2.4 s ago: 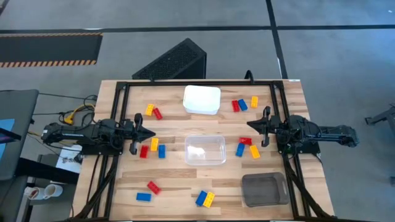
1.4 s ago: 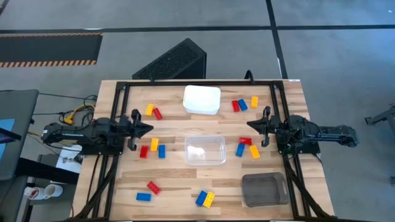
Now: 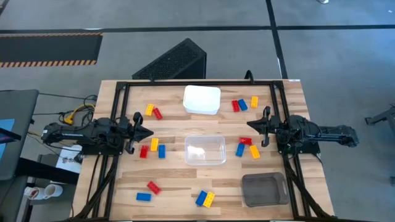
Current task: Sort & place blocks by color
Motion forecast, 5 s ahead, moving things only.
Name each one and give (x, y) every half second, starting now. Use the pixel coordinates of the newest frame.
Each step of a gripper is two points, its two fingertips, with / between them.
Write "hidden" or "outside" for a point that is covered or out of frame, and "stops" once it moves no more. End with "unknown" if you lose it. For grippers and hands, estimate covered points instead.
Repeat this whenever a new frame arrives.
yellow block: (154, 144) (154, 144) (154, 144) (154, 144) (154, 144) (154, 144) (154, 144) hidden (155, 141) (171, 121) (186, 101)
robot's left gripper: (153, 133)/(153, 133) (153, 133)/(153, 133) (160, 133)/(160, 133) (168, 122)/(170, 127) (158, 128)/(164, 137) (150, 130)/(158, 137) (151, 135)/(160, 139) (150, 139)/(159, 143) (156, 137)/(159, 139) (179, 120)/(181, 123) (188, 95)/(190, 97)

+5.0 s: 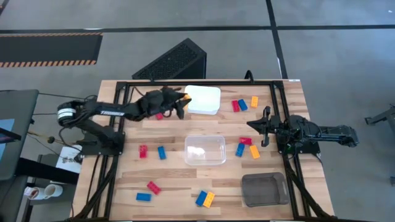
yellow block: (186, 101) (191, 101) (196, 102) stops
robot's left gripper: (188, 95)/(190, 97) (201, 88)/(205, 91) (201, 86)/(204, 91) (191, 99)/(193, 104) (187, 103)/(187, 109) (181, 114)/(180, 121) (177, 104)/(179, 109) (175, 104)/(177, 110) (173, 102)/(175, 107) stops
robot's right gripper: (247, 124)/(247, 123) (247, 124)/(247, 123) (247, 124)/(247, 123) (247, 124)/(247, 123) (248, 122)/(248, 120) (251, 116)/(252, 115) (252, 110)/(253, 109) (250, 104)/(252, 103) (251, 100)/(257, 98) (252, 100)/(260, 98) (252, 101)/(260, 101)

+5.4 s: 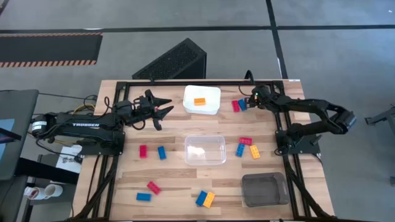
red block: (236, 106) (236, 106) (236, 106) hidden hidden hidden hidden hidden hidden hidden (244, 160)
robot's right gripper: (251, 101)/(259, 101) (249, 102)/(257, 102) (240, 100)/(248, 99) (234, 106)/(241, 103) (229, 108)/(237, 105) (228, 118)/(235, 115) (233, 116)/(241, 113) (233, 119)/(240, 115) (232, 121)/(238, 118) (232, 128)/(235, 126) (247, 165)/(248, 161)

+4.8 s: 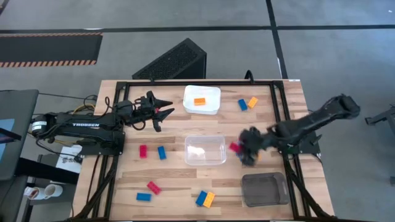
red block: (236, 148) (256, 177) (252, 184) (249, 191) stops
robot's left gripper: (173, 103)/(174, 108) (173, 103)/(174, 108) (173, 103)/(174, 108) (173, 103)/(174, 108) (173, 103)/(174, 108) (173, 103)/(174, 108) (173, 103)/(174, 108) (173, 103)/(174, 108) (174, 115)/(175, 120) (163, 142)/(164, 149) (161, 143)/(163, 157)
robot's right gripper: (237, 152)/(239, 148) (259, 181)/(260, 178) (257, 192)/(260, 185) (256, 192)/(261, 184) (242, 170)/(246, 162) (237, 139)/(244, 134) (236, 110)/(245, 105) (236, 110)/(245, 105) (230, 108)/(239, 102) (222, 107)/(230, 100) (221, 108)/(230, 101)

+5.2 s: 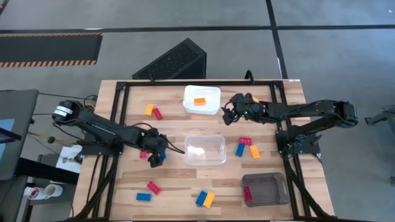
blue block: (162, 152) (163, 152) (175, 145) (188, 138) (191, 140) (192, 145) (193, 149) stops
robot's left gripper: (161, 143)/(164, 158) (162, 146)/(163, 160) (171, 131)/(173, 142) (188, 128)/(189, 140) (200, 139)/(200, 154) (191, 124)/(192, 141) (172, 111)/(175, 123) (173, 105)/(176, 115) stops
robot's right gripper: (221, 108)/(230, 101) (222, 109)/(230, 102) (221, 109)/(230, 102) (218, 108)/(225, 100) (218, 109)/(225, 101) (220, 110)/(228, 101) (221, 107)/(230, 99) (226, 100)/(235, 95) (231, 100)/(240, 96) (232, 107)/(241, 102) (240, 110)/(250, 105)

